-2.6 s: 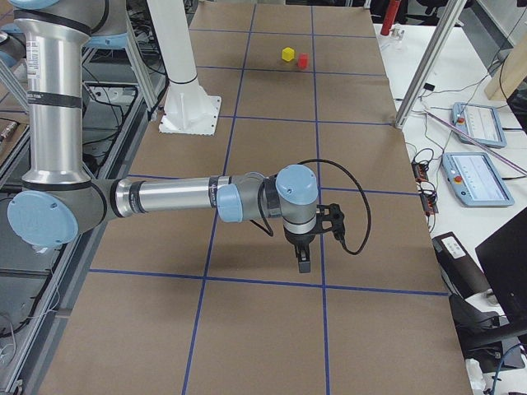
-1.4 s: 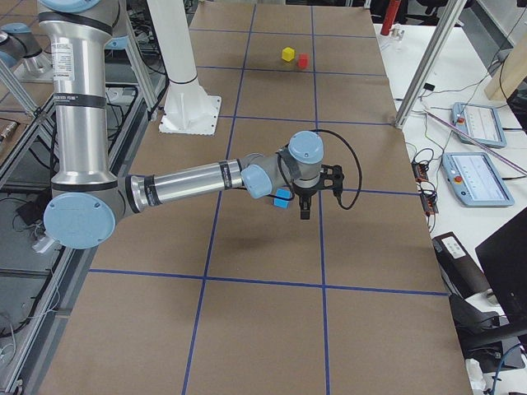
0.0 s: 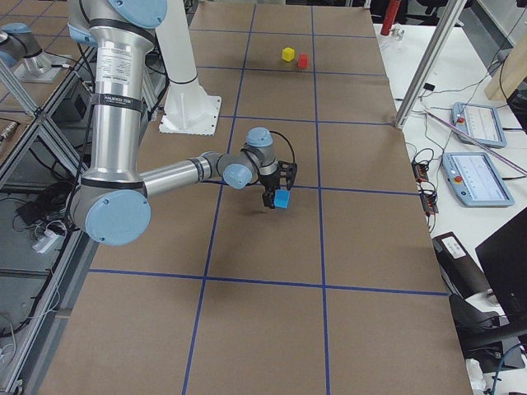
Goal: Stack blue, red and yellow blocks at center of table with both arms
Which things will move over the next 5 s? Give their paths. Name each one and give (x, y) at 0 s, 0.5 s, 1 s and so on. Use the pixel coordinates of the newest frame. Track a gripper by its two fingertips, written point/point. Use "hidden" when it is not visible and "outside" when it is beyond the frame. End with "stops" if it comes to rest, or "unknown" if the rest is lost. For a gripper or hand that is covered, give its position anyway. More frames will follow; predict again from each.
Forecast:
blue block: (282, 198) (284, 196) (287, 191) (296, 155) (303, 123) (296, 117) (291, 116) (289, 116) (289, 116) hidden hidden
robot's left gripper: outside outside outside outside outside outside outside outside (309, 1)/(305, 7) (306, 33)/(304, 40) (302, 51)/(300, 60)
robot's right gripper: (278, 190)/(273, 208) (280, 187)/(277, 199) (285, 186)/(283, 196) (302, 150)/(300, 159) (300, 119)/(300, 127) (291, 111)/(291, 118) (288, 110)/(288, 118) (293, 102)/(293, 116) (325, 109)/(326, 124) (345, 152)/(354, 171) (339, 183)/(351, 204)

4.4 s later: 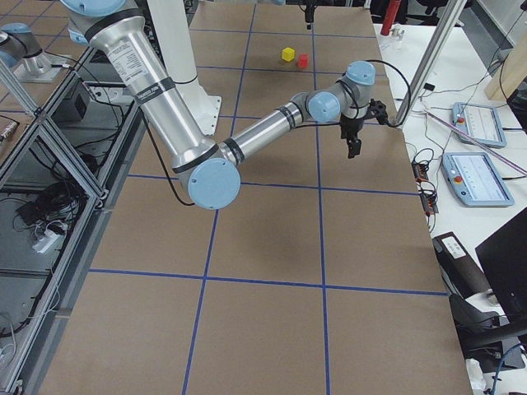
red block: (302, 61) (302, 61) (302, 61) (303, 65) (303, 69) (301, 79) (295, 96) (293, 101) (292, 102) stops
robot's left gripper: (308, 26)/(306, 32) (302, 49)/(300, 58) (301, 57)/(299, 65) (299, 61)/(297, 66) (304, 59)/(303, 64) (297, 81)/(299, 87) (290, 97)/(294, 104) (287, 102)/(291, 108) stops
robot's right gripper: (343, 141)/(351, 159) (340, 180)/(352, 202) (338, 186)/(350, 208) (337, 190)/(348, 211) (326, 211)/(337, 235) (320, 226)/(331, 251) stops

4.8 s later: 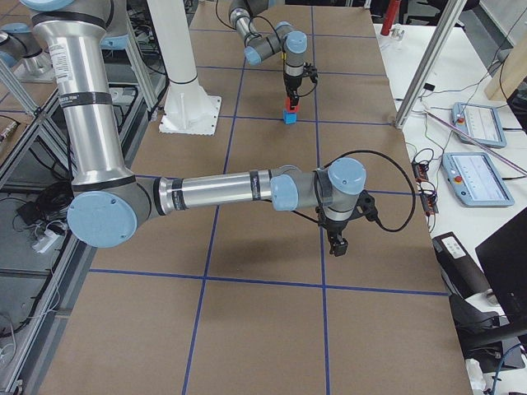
robot's left gripper: (287, 104)/(289, 111) (286, 105)/(289, 112) (285, 102)/(288, 112) (291, 79)/(292, 89) (298, 47)/(292, 56) (295, 42)/(285, 48) (295, 48)/(285, 54) (294, 49)/(285, 55) (293, 51)/(284, 56) stops

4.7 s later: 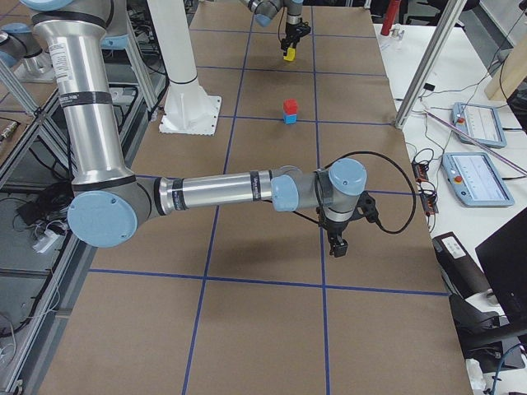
yellow block: (289, 54) (293, 56) (296, 58) (296, 67) (293, 80) (290, 93) (290, 95) stops
robot's left gripper: (291, 53)/(282, 58) (289, 54)/(282, 58) (291, 58)/(288, 61) (298, 64)/(299, 68) (286, 82)/(291, 88) (287, 92)/(292, 98) (287, 93)/(291, 100) (287, 94)/(290, 101) (288, 97)/(291, 103) (288, 96)/(292, 103) (287, 88)/(292, 99)

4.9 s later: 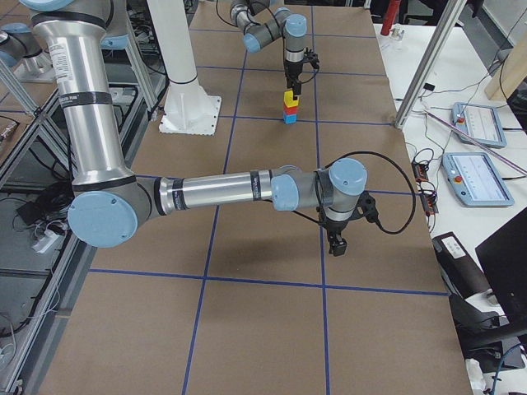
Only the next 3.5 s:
robot's left gripper: (287, 90)/(292, 101) (288, 59)/(288, 69) (293, 23)/(288, 33) outside/(289, 4) outside stops
robot's right gripper: (322, 225)/(332, 251) (321, 227)/(331, 253) (315, 238)/(325, 266) (306, 253)/(313, 284) (304, 254)/(308, 285) stops

